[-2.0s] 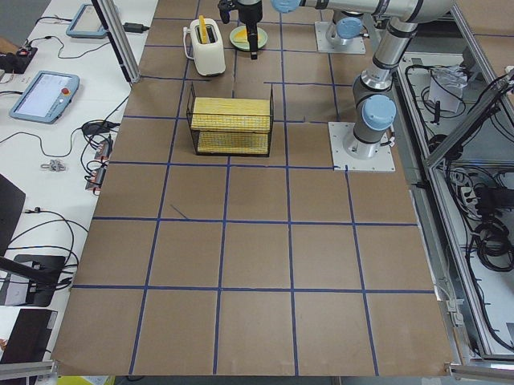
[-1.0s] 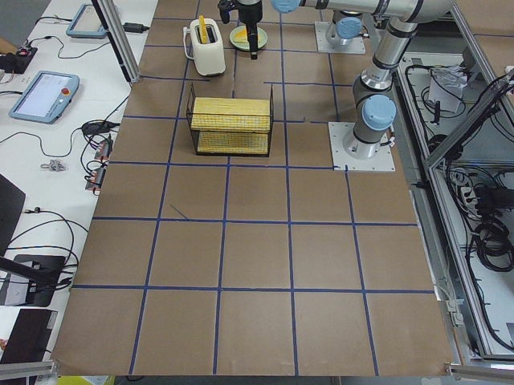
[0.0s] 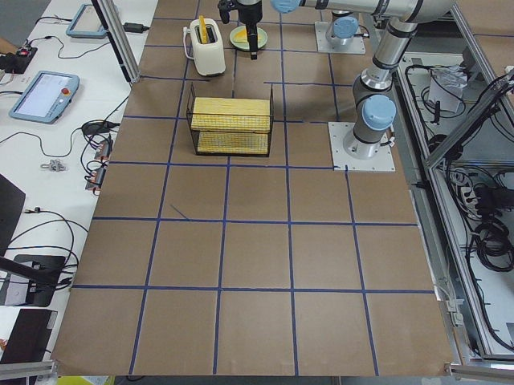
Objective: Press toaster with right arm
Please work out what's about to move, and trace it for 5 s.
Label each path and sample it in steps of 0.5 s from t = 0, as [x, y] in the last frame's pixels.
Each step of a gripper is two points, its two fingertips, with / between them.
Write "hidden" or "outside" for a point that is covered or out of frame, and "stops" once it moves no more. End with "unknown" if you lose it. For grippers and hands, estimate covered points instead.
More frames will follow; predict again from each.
left gripper: outside outside [202, 11]/[201, 11] [204, 13]/[203, 13] [207, 15]/[205, 15] [207, 17]/[206, 17] [207, 19]/[206, 19] [207, 21]/[205, 21] [205, 21]/[204, 21] [203, 21]/[202, 21] [202, 22]/[200, 22]

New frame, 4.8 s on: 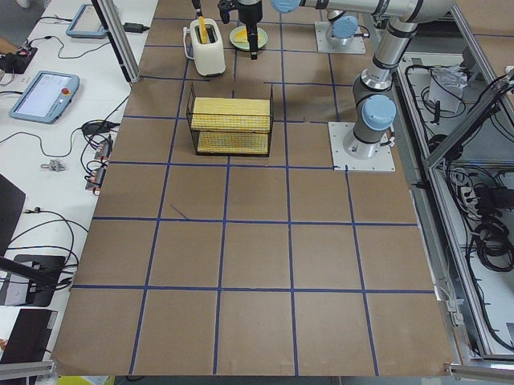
left gripper: [202, 22]/[200, 22] [202, 24]/[200, 24] [202, 27]/[201, 27] [202, 28]/[201, 28] [202, 28]/[201, 28] [202, 18]/[201, 18] [202, 7]/[201, 7] outside outside outside outside

